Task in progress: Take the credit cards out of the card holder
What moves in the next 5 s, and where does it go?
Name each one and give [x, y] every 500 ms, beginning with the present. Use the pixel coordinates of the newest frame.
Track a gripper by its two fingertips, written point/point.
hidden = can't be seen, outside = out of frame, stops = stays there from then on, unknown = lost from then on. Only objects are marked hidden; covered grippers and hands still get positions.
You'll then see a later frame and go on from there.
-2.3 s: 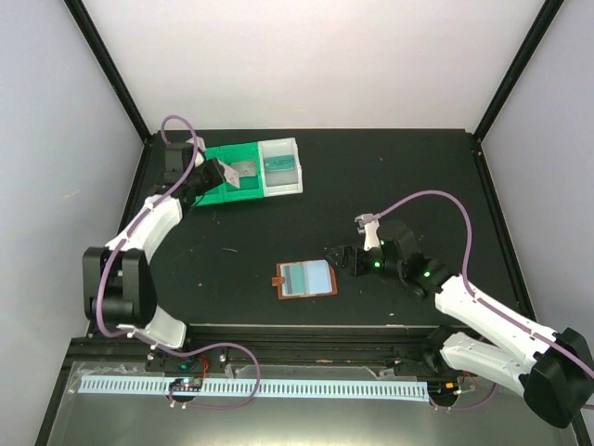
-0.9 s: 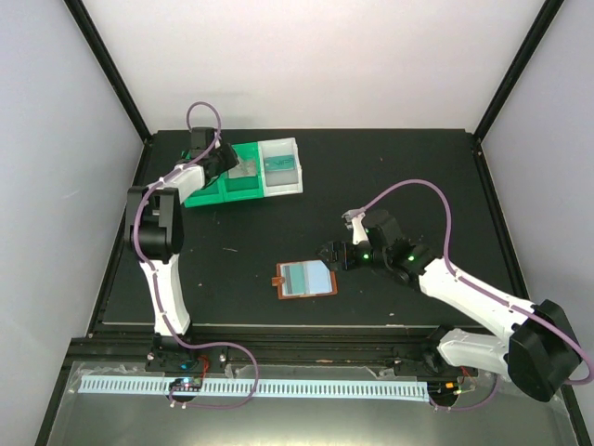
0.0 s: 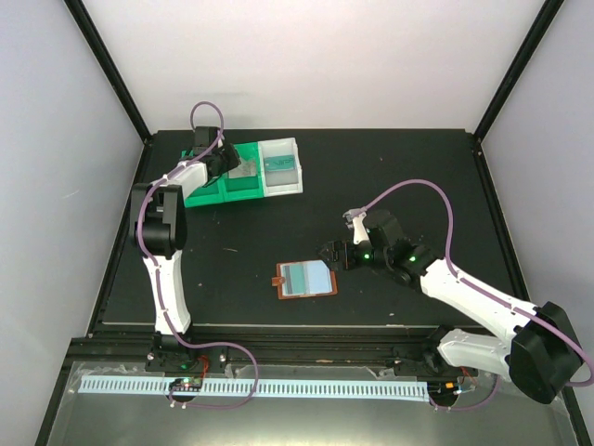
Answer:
robot's left gripper: [233, 159]/[236, 158] [232, 157]/[235, 156] [230, 158]/[236, 156] [223, 148]/[236, 142] [218, 162]/[245, 151] [237, 219]/[262, 211] [257, 250]/[277, 244] [276, 265]/[293, 260] [278, 268]/[294, 261] stops
robot's right gripper: [317, 252]/[344, 246] [317, 252]/[344, 246] [317, 251]/[344, 245] [318, 251]/[345, 246] [319, 251]/[346, 246] [315, 257]/[330, 254] [312, 265]/[320, 265] [301, 273]/[308, 273] [299, 277]/[306, 277] stops

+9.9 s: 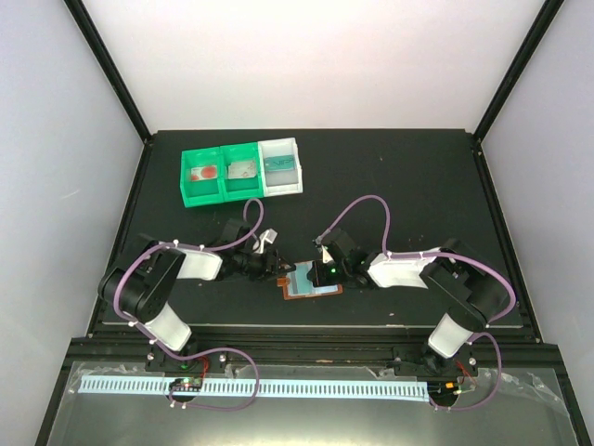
teal VIP card: [302, 279] [303, 277] [308, 278] [312, 277] [316, 277] stops
robot's left gripper: [286, 273]/[295, 268] [292, 271]/[298, 267] [295, 272]/[301, 269] [300, 274]/[306, 270] [310, 271]/[316, 268] [315, 273]/[322, 270] [308, 273]/[317, 270] [304, 272]/[313, 269] [303, 275]/[311, 272] [306, 274]/[310, 273] [307, 273]/[308, 272]
robot's right gripper: [308, 277]/[308, 277] [308, 276]/[308, 276] [309, 277]/[313, 276] [316, 271]/[325, 271] [335, 273]/[346, 273] [333, 275]/[341, 274] [337, 272]/[346, 271] [330, 271]/[333, 271] [326, 276]/[329, 276] stops

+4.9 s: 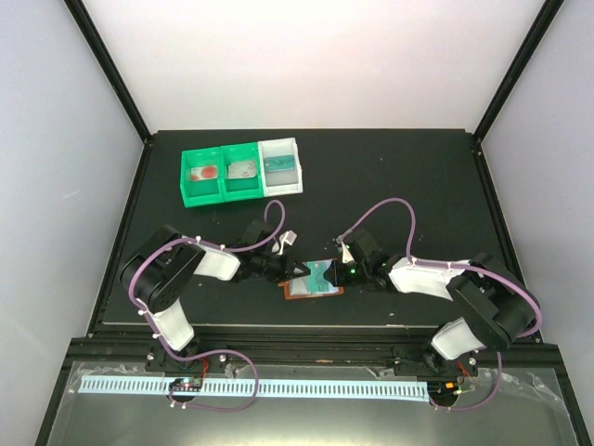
teal VIP card: [317, 278] [312, 277] [304, 272] [301, 259] [301, 248] [299, 253] [296, 269] [297, 277] [298, 283] [297, 274] [286, 248]
robot's left gripper: [308, 272]/[308, 272] [303, 272]/[303, 272] [296, 269]/[296, 269] [292, 255]/[292, 255] [290, 245]/[290, 245] [286, 245]/[291, 243] [274, 258]/[281, 263] [275, 273]/[279, 278] [279, 279]/[279, 280] [279, 277]/[279, 277] [270, 251]/[271, 251]
robot's right gripper: [325, 275]/[328, 275] [325, 275]/[328, 275] [327, 274]/[329, 274] [318, 266]/[324, 266] [306, 258]/[312, 261] [306, 256]/[306, 256] [306, 282]/[306, 282] [308, 288]/[308, 288] [310, 290]/[310, 290] [311, 289]/[311, 283] [314, 271]/[327, 255]

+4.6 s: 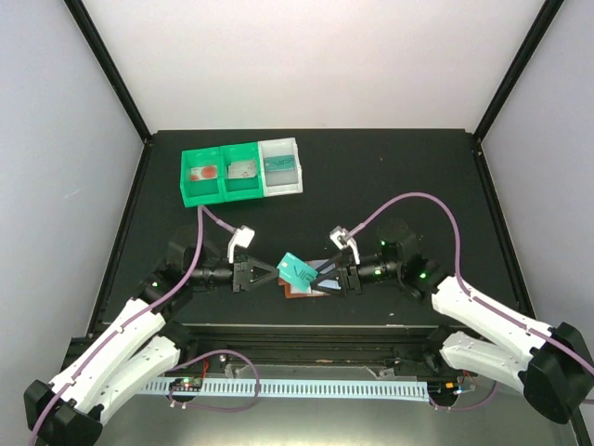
teal VIP card: [297, 271] [282, 239] [263, 188] [270, 166] [276, 158] [277, 159] stops
robot's left gripper: [277, 271]/[278, 271] [266, 242]/[267, 242] [253, 191]/[254, 191] [261, 167]/[262, 166] [268, 159]/[268, 159] [269, 157]/[270, 156] [272, 160]/[272, 159] [273, 156]/[274, 155] [273, 159]/[274, 158] [271, 158]/[275, 156] [266, 157]/[278, 151]
robot's right gripper: [311, 285]/[314, 274] [317, 268]/[331, 252] [319, 262]/[336, 248] [319, 262]/[337, 248] [318, 262]/[337, 249] [319, 261]/[338, 248] [320, 259]/[340, 246] stops

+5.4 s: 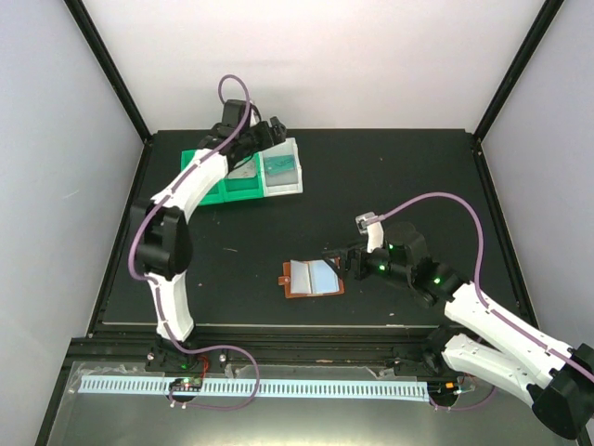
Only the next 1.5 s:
robot's left gripper: [257, 141]/[284, 129] [246, 164]/[275, 160] [232, 218]/[260, 221] [231, 221]/[256, 229]
robot's right gripper: [323, 255]/[347, 246] [339, 238]/[370, 239] [348, 226]/[381, 230] [348, 222]/[379, 222]

